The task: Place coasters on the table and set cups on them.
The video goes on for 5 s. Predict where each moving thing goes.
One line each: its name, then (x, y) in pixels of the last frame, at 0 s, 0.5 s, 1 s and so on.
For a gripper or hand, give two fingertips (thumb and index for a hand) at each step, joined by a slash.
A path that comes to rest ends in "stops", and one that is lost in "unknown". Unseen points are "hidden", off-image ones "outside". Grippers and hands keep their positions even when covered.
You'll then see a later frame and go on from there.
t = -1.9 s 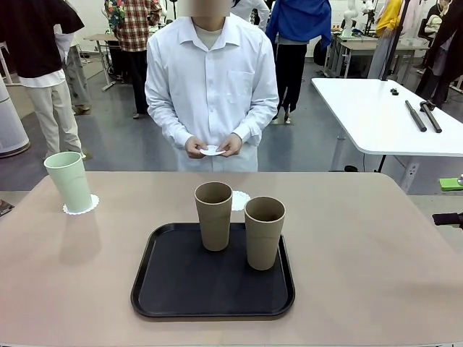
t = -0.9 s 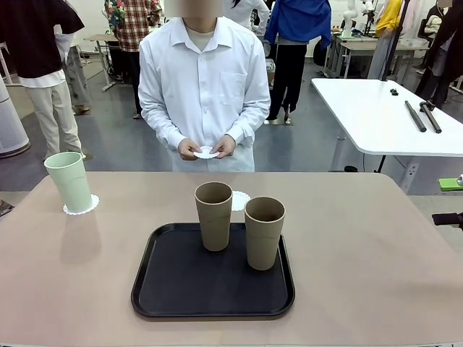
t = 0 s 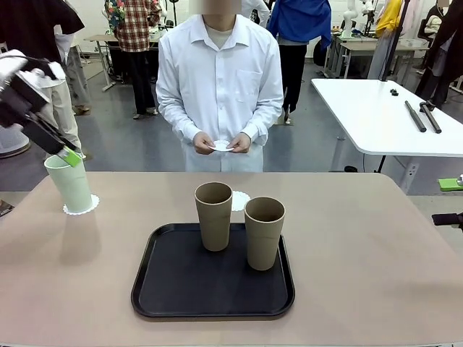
white scalloped coaster: (221, 146) (225, 146) (230, 141) (228, 140) (226, 137) stops
hand on the left: (213, 146)/(213, 150) (214, 149)/(216, 153) (196, 167)/(193, 172) (190, 172)/(186, 178) (188, 174)/(185, 181) (187, 176)/(184, 183) stops
hand on the right: (228, 147)/(231, 151) (232, 147)/(233, 151) (237, 141)/(238, 145) (235, 137)/(239, 142) (233, 135)/(234, 140) (231, 132)/(227, 137) (231, 133)/(228, 138) stops
robot's left gripper: (80, 163)/(78, 152) (125, 201)/(123, 184) (132, 205)/(130, 188) (132, 205)/(130, 188) (138, 198)/(139, 182) (170, 183)/(170, 163) (172, 199)/(177, 179) (169, 209)/(175, 191) (169, 207)/(175, 189) (174, 213)/(181, 195) (185, 216)/(190, 197)

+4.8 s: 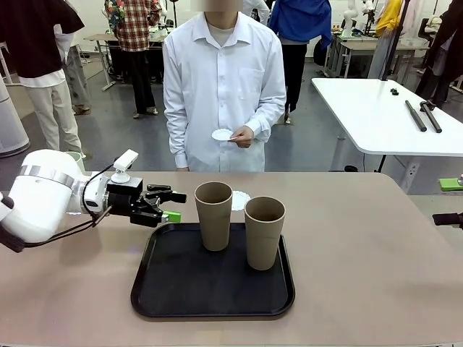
brown cup: (214, 215) (214, 215) (214, 215) (214, 215) (214, 215) (214, 215) (215, 215) (218, 215) (217, 210) (213, 156) (214, 155)
robot's left gripper: (181, 218)/(187, 199) (191, 218)/(196, 200) (195, 221)/(201, 203) (202, 225)/(208, 207) (204, 230)/(210, 212) (209, 235)/(215, 216) (215, 235)/(221, 216) (224, 229)/(226, 222) (220, 229)/(225, 212) (217, 180)/(224, 164) (216, 175)/(224, 160)

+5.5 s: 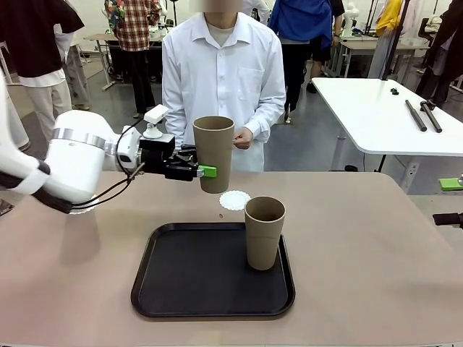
brown cup: (214, 153) (228, 153) (231, 155) (231, 156) (237, 170) (237, 170) (236, 174) stops
robot's left gripper: (217, 173)/(222, 159) (231, 169)/(233, 157) (235, 170)/(236, 159) (235, 172)/(236, 160) (238, 187)/(241, 174) (239, 187)/(242, 173) (238, 191)/(241, 177) stops

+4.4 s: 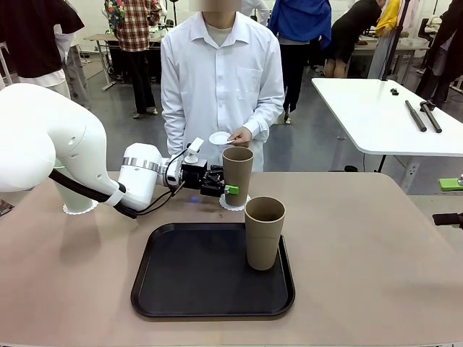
white scalloped coaster: (221, 138) (222, 138) (222, 138) (223, 138) (223, 139) (224, 140) (222, 141) (216, 143) (214, 145) stops
hand on the right: (229, 139)/(230, 143) (229, 139)/(231, 143) (229, 139)/(231, 143) (229, 139)/(232, 143) (230, 140)/(232, 144) (230, 141)/(233, 145) (229, 142)/(232, 146) (223, 144)/(227, 148) (221, 145)/(226, 150) (222, 147)/(227, 151) (224, 148)/(228, 152)
robot's left gripper: (239, 191)/(242, 178) (238, 191)/(241, 178) (236, 193)/(240, 179) (234, 198)/(238, 185) (224, 198)/(229, 184) (202, 190)/(203, 177) (181, 184)/(176, 170) (180, 172)/(173, 156) (180, 174)/(173, 159) (180, 174)/(173, 159) (138, 184)/(123, 171)

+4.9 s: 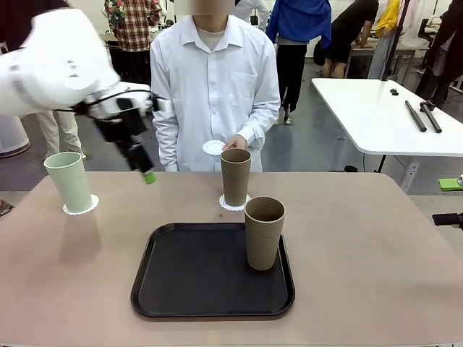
white scalloped coaster: (216, 147) (218, 147) (220, 148) (222, 150) (222, 149) (224, 149) (224, 149) (224, 149) (224, 149) (229, 147) (303, 167)
hand on the right: (224, 148)/(228, 152) (226, 148)/(230, 152) (229, 149)/(232, 153) (232, 150)/(235, 154) (232, 149)/(235, 154) (234, 149)/(237, 153) (235, 149)/(237, 153) (234, 149)/(237, 153) (234, 149)/(237, 153) (239, 147)/(243, 151) (308, 161)/(315, 164)
robot's left gripper: (155, 180)/(142, 167) (66, 204)/(42, 192) (42, 214)/(16, 208) (44, 211)/(18, 204) (18, 186)/(4, 197) outside outside outside outside stops

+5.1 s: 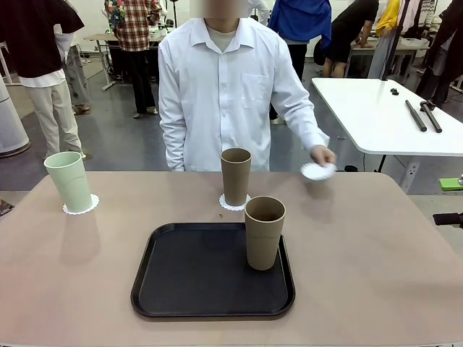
white scalloped coaster: (318, 171) (360, 200) (354, 202) stops
hand on the right: (322, 163)/(329, 166) (357, 191)/(361, 187) (336, 176)/(342, 178) (259, 164)/(261, 167) (197, 154)/(195, 159) (198, 155)/(197, 159) (229, 167)/(231, 173) (256, 178)/(259, 185) (264, 181)/(268, 188) outside outside
robot's right gripper: (435, 218)/(442, 185) (435, 218)/(442, 185) (435, 218)/(442, 185) (435, 218)/(442, 185) (430, 208)/(432, 180) (405, 173)/(399, 171) (357, 168)/(354, 184) (346, 176)/(343, 195) (336, 169)/(342, 189) (329, 167)/(342, 184) (327, 199)/(342, 218)

